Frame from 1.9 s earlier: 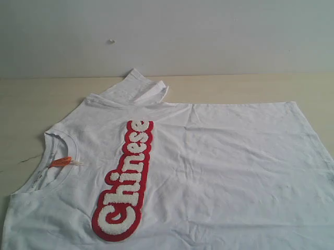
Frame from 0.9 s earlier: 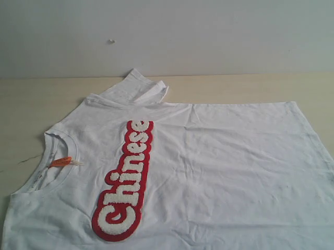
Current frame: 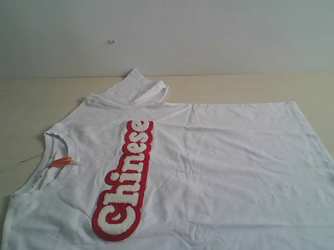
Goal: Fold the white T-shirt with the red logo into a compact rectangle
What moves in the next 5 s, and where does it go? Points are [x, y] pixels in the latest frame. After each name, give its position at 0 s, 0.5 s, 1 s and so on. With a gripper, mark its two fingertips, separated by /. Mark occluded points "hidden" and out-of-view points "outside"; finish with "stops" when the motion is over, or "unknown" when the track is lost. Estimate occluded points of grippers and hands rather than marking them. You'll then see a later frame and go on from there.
robot's left gripper: outside outside outside outside outside outside outside outside outside [18, 99]/[18, 99] [47, 171]/[47, 171]
robot's right gripper: outside outside outside outside outside outside outside outside outside [317, 68]/[317, 67] [294, 160]/[294, 160]

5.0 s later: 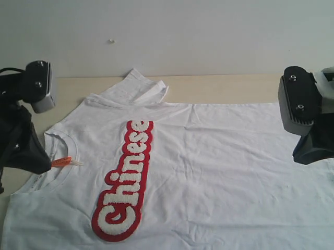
robot's left gripper: [47, 171]/[47, 171] [41, 158]/[38, 200] [58, 142]/[65, 187] [60, 145]/[69, 189] [46, 154]/[27, 206] [61, 138]/[41, 179] [70, 150]/[49, 186] [73, 150]/[57, 184] [74, 150]/[62, 183] [72, 152]/[67, 184] [60, 149]/[49, 183]
robot's right gripper: [294, 160]/[294, 160] [300, 191]/[295, 135] [304, 196]/[295, 137] [302, 193]/[294, 134] [309, 201]/[294, 144] [315, 204]/[300, 152] [313, 200]/[300, 147] [307, 196]/[297, 145] [303, 200]/[293, 149] [301, 197]/[292, 147] [295, 187]/[289, 138]

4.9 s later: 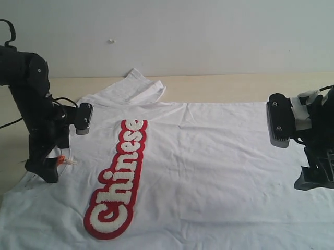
white T-shirt with red logo: [171, 175] [169, 174] [169, 174] [169, 176] [170, 177] [162, 168] [153, 151] [147, 133] [144, 127] [139, 124] [146, 160]
robot's left gripper: [63, 150]/[54, 183] [60, 150]/[49, 183] [60, 150]/[49, 183] [60, 150]/[49, 183] [60, 160]/[58, 171] [54, 151]/[53, 153] [37, 90]/[38, 93] [15, 82]/[15, 85] outside outside outside
robot's right gripper: [297, 189]/[290, 139] [297, 208]/[283, 162] [312, 195]/[300, 152] [308, 196]/[299, 166] [303, 180]/[302, 179] [304, 173]/[304, 172] [323, 101]/[323, 99] [333, 77]/[333, 75] outside outside outside

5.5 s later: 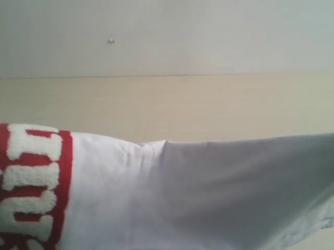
white T-shirt with red logo: [154, 195] [141, 177] [139, 164] [138, 166] [137, 169] [137, 169] [137, 169] [137, 169] [134, 165] stops
robot's left gripper: outside [7, 105]/[9, 108] [23, 106]/[25, 108] outside/[40, 102] outside/[30, 95] [26, 131]/[26, 131] [39, 108]/[40, 108] [40, 144]/[41, 144] [34, 157]/[38, 157] [7, 203]/[29, 201] outside/[26, 206]
robot's right gripper: outside [285, 132]/[286, 131] [264, 127]/[265, 126] [252, 129]/[280, 108] [256, 107]/[280, 90] [260, 117]/[260, 117] [251, 169]/[251, 169] [250, 183]/[251, 183] [243, 165]/[243, 165] [239, 149]/[239, 149] [235, 153]/[235, 153]

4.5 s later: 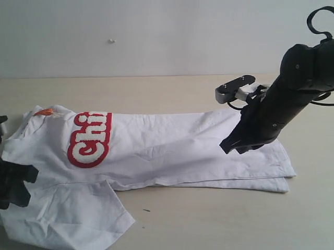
white T-shirt with red logo: [133, 163] [133, 163] [133, 163] [135, 163] [138, 162] [143, 162] [133, 168] stops
robot's left gripper: [7, 203]/[29, 201] outside/[26, 206] outside/[10, 198] outside/[24, 210] [43, 222]/[46, 220] [47, 192]/[49, 190] [46, 140]/[57, 124] [30, 192]/[46, 178] outside/[20, 219] outside/[22, 230] outside/[39, 231]
robot's right gripper: [239, 149]/[239, 149] [235, 153]/[235, 153] [235, 154]/[235, 154] [235, 155]/[235, 155] [235, 158]/[235, 158] [228, 169]/[228, 169] [221, 173]/[221, 173] [220, 174]/[221, 174] stops

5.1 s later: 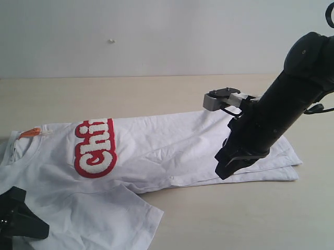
white T-shirt with red logo: [133, 168] [134, 167] [149, 159] [145, 156] [145, 156] [147, 157] [153, 160] [159, 164] [162, 166] stops
robot's left gripper: outside/[49, 234] [53, 246]/[55, 244] [81, 173]/[82, 170] [74, 151]/[86, 125] [93, 127]/[95, 119] [102, 171]/[115, 161] [90, 173]/[106, 163] [76, 161]/[90, 151] [49, 121]/[62, 111] outside/[22, 127] outside/[24, 146]
robot's right gripper: [218, 175]/[218, 175] [218, 175]/[218, 174] [218, 175]/[219, 175] [218, 178]/[218, 178] [218, 177]/[218, 177] [221, 173]/[221, 173] [241, 147]/[241, 147] [250, 189]/[250, 189] [245, 184]/[245, 184] [239, 178]/[240, 178] [236, 173]/[236, 173]

